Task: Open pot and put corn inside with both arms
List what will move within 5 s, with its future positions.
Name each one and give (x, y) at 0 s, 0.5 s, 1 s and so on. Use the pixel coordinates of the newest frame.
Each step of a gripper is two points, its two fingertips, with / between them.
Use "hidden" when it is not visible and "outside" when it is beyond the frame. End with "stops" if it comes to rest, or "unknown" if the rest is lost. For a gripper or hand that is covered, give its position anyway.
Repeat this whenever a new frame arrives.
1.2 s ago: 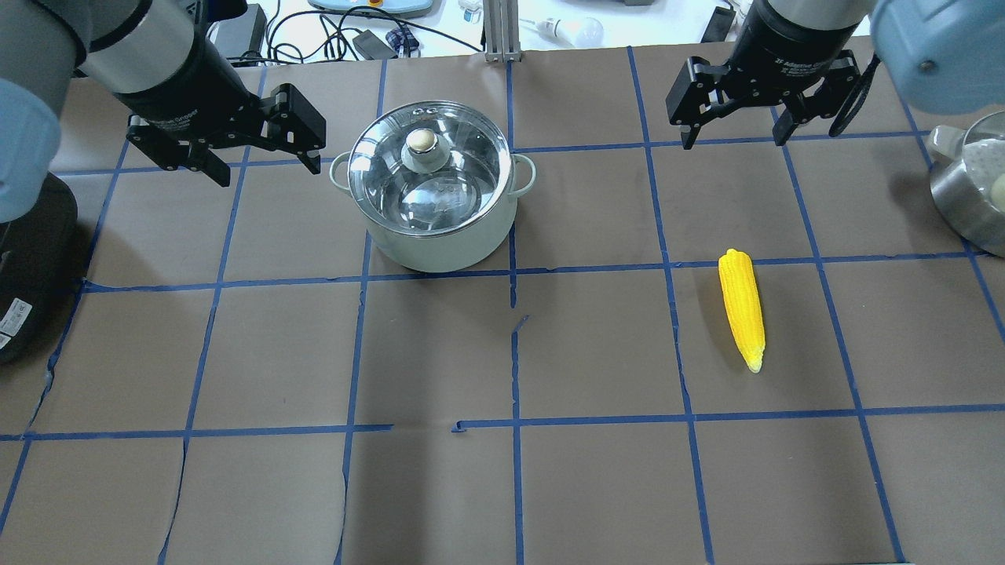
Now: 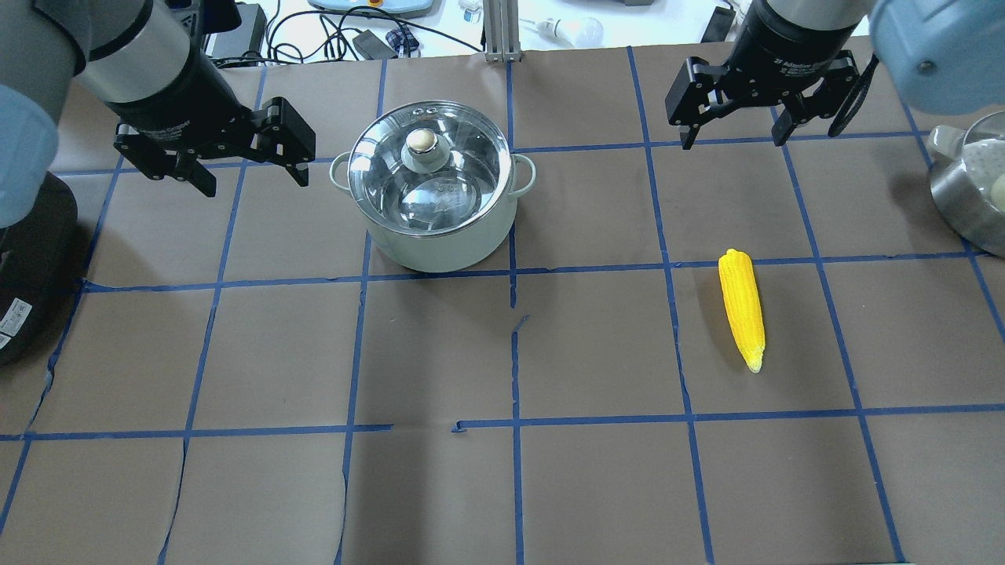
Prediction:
robot's left gripper: (219, 190)/(303, 179) (220, 191)/(304, 181) (221, 192)/(305, 182) (221, 193)/(305, 182) (219, 191)/(303, 180) (230, 157)/(308, 146) (302, 119)/(370, 112) (366, 119)/(429, 113) (383, 141)/(443, 136) (394, 149)/(442, 145) (405, 145)/(437, 141)
robot's right gripper: (688, 142)/(772, 139) (688, 142)/(773, 139) (689, 142)/(773, 139) (689, 143)/(773, 140) (689, 143)/(773, 140) (687, 148)/(770, 145) (734, 210)/(810, 211) (752, 254)/(822, 257) (724, 278)/(785, 281) (714, 299)/(772, 301) (710, 300)/(756, 303)

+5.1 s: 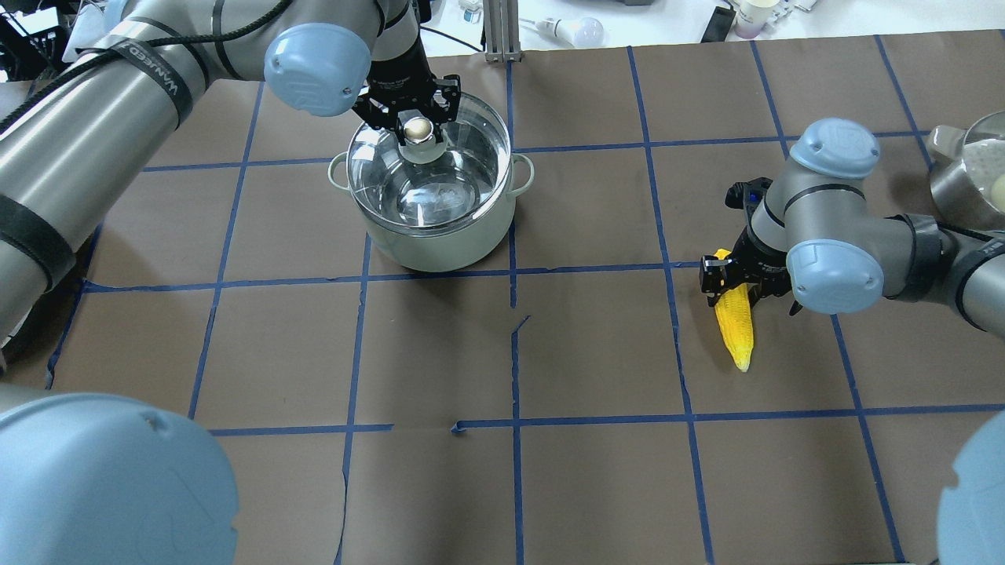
glass pot lid: (427, 159) (385, 134) (302, 151) (240, 201) (221, 238) (220, 262) (220, 271) stops
yellow corn cob: (732, 309) (715, 257) (656, 186) (519, 135) (462, 145) (447, 173) (444, 182) stops
robot's left gripper: (405, 141)/(437, 137) (353, 114)/(387, 110) (244, 145)/(279, 145) (200, 184)/(234, 186) (199, 223)/(229, 223) (197, 249)/(226, 249) (195, 255)/(224, 255) (195, 261)/(223, 260) (174, 253)/(227, 254) (166, 208)/(226, 210) (196, 151)/(270, 149)
robot's right gripper: (711, 299)/(750, 301) (699, 242)/(727, 245) (607, 134)/(637, 141) (486, 101)/(509, 104) (436, 120)/(458, 121) (411, 133)/(466, 136) (438, 106)/(503, 109) (550, 95)/(625, 101) (664, 137)/(747, 145) (714, 193)/(799, 195) (724, 192)/(811, 195)

